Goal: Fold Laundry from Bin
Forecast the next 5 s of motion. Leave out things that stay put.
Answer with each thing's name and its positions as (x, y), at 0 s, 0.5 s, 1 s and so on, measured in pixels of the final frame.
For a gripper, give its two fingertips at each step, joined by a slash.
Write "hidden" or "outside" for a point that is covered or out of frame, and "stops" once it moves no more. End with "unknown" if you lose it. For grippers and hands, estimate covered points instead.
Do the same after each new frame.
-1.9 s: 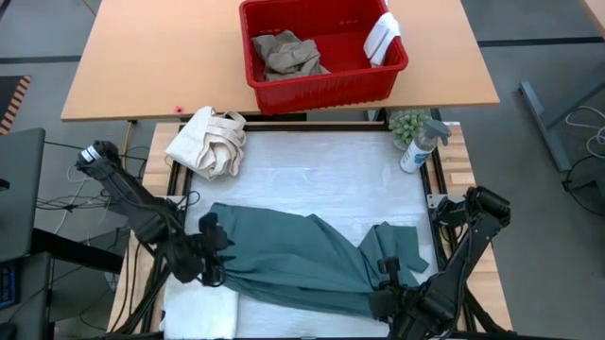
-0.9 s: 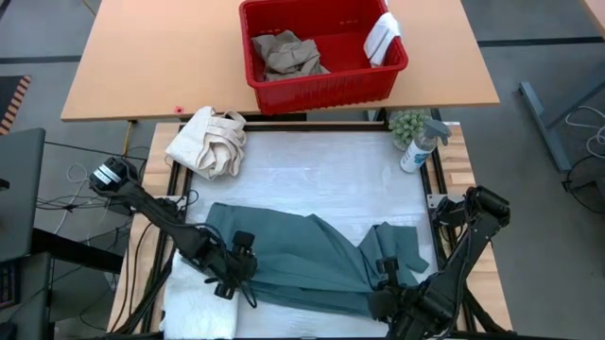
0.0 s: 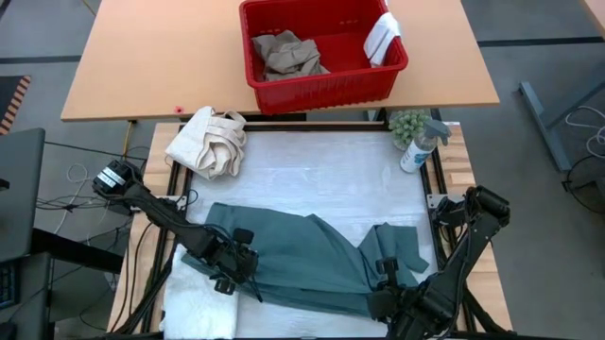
robot's left gripper: (249, 263)/(246, 270) (249, 267)/(249, 267) (237, 270)/(237, 270) (232, 275)/(232, 275) (231, 276)/(231, 276) (233, 285)/(232, 286) (239, 285)/(238, 288) (231, 268)/(230, 271) (260, 252)/(260, 255) (246, 246)/(246, 249) (243, 245)/(243, 247)
robot's right gripper: (374, 291)/(374, 290) (374, 291)/(374, 290) (374, 298)/(373, 297) (374, 306)/(374, 305) (376, 310)/(375, 307) (374, 307)/(373, 301) (362, 304)/(362, 297) (368, 310)/(368, 303) (368, 314)/(368, 307) (393, 268)/(399, 265) (402, 290)/(405, 289)

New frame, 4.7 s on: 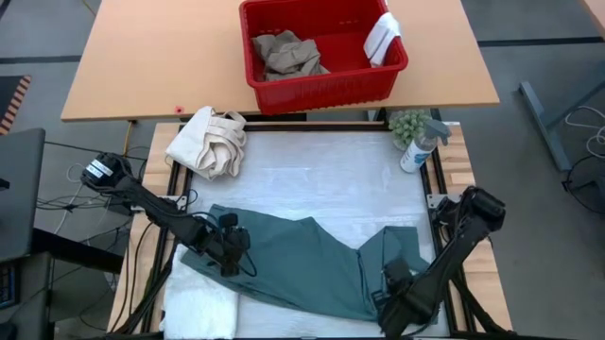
dark green garment: (306, 263) (305, 255) (304, 246) (298, 236) (298, 236) (298, 236) (299, 236) (305, 234) stops
robot's left gripper: (246, 246)/(246, 249) (241, 244)/(241, 246) (239, 241)/(239, 244) (239, 240)/(239, 242) (239, 236)/(239, 238) (243, 215)/(243, 216) (232, 220)/(232, 220) stops
robot's right gripper: (402, 288)/(407, 286) (396, 287)/(399, 286) (380, 245)/(382, 243) (379, 212)/(381, 210) (369, 198)/(371, 198) (370, 205)/(371, 205) (372, 207)/(372, 207) (393, 220)/(394, 220) (403, 214)/(409, 213) (392, 177)/(405, 176) (375, 173)/(388, 172)

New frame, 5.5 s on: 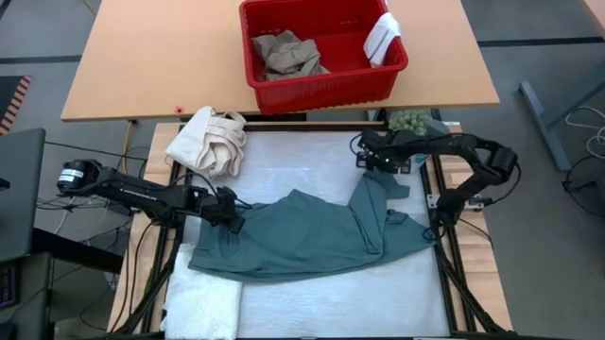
robot's left gripper: (236, 219)/(236, 219) (236, 219)/(236, 219) (236, 219)/(236, 219) (235, 221)/(235, 221) (227, 227)/(227, 227) (216, 228)/(216, 228) (211, 230)/(211, 230) (227, 223)/(227, 223) (214, 251)/(214, 251) (194, 272)/(194, 272) (184, 270)/(184, 270)
robot's right gripper: (371, 169)/(383, 170) (370, 173)/(381, 175) (376, 162)/(377, 162) (407, 180)/(407, 180) (411, 204)/(411, 204) (421, 227)/(422, 227) (443, 242)/(445, 242) (436, 239)/(445, 238) (422, 235)/(432, 233) (432, 245)/(442, 243) (417, 248)/(429, 243)

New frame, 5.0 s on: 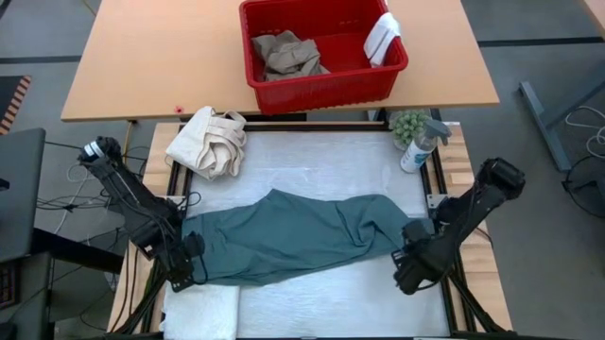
robot's left gripper: (184, 270)/(184, 270) (185, 268)/(185, 268) (185, 268)/(185, 268) (186, 264)/(186, 264) (189, 266)/(190, 268) (184, 268)/(185, 273) (185, 267)/(186, 272) (192, 271)/(192, 275) (254, 214)/(254, 214) (321, 225)/(321, 225) (339, 247)/(339, 247)
robot's right gripper: (417, 248)/(429, 243) (413, 255)/(423, 247) (430, 260)/(430, 260) (431, 244)/(431, 244) (423, 267)/(429, 252) (421, 269)/(428, 255) (424, 272)/(426, 266) (432, 262)/(432, 262) (436, 244)/(437, 243) (418, 229)/(419, 228) (406, 214)/(407, 214)

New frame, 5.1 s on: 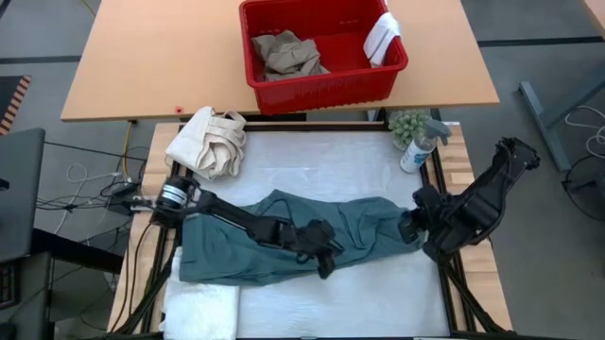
robot's left gripper: (342, 251)/(342, 251) (348, 253)/(348, 253) (341, 254)/(341, 254) (341, 257)/(341, 257) (337, 267)/(337, 267) (337, 264)/(337, 264) (342, 233)/(342, 233) (317, 245)/(317, 245) (317, 249)/(317, 249) (300, 225)/(300, 225) (275, 209)/(275, 209)
robot's right gripper: (406, 213)/(406, 213) (401, 202)/(402, 202) (401, 186)/(402, 185) (381, 178)/(381, 178) (374, 170)/(374, 170) (388, 152)/(388, 151) (396, 159)/(397, 158) (398, 173)/(398, 173) (366, 200)/(366, 199) (316, 227)/(316, 227) (282, 243)/(282, 242)

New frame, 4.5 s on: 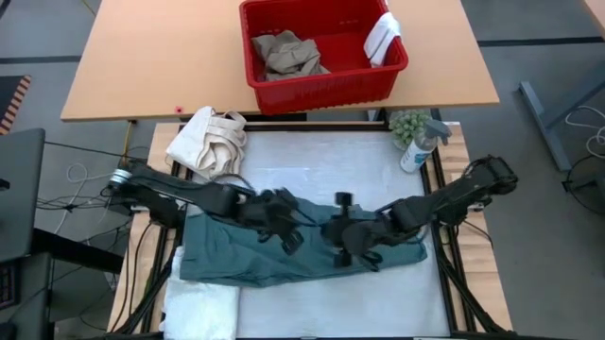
robot's left gripper: (300, 225)/(300, 225) (275, 209)/(275, 209) (270, 215)/(270, 215) (260, 217)/(260, 217) (251, 225)/(251, 225) stops
robot's right gripper: (316, 227)/(316, 227) (282, 243)/(282, 242) (268, 233)/(268, 232) (278, 254)/(272, 243) (297, 247)/(286, 236) (274, 241)/(272, 225) (283, 248)/(283, 233) (285, 258)/(284, 244) (283, 244)/(283, 244) (258, 224)/(258, 224) (270, 238)/(270, 238)

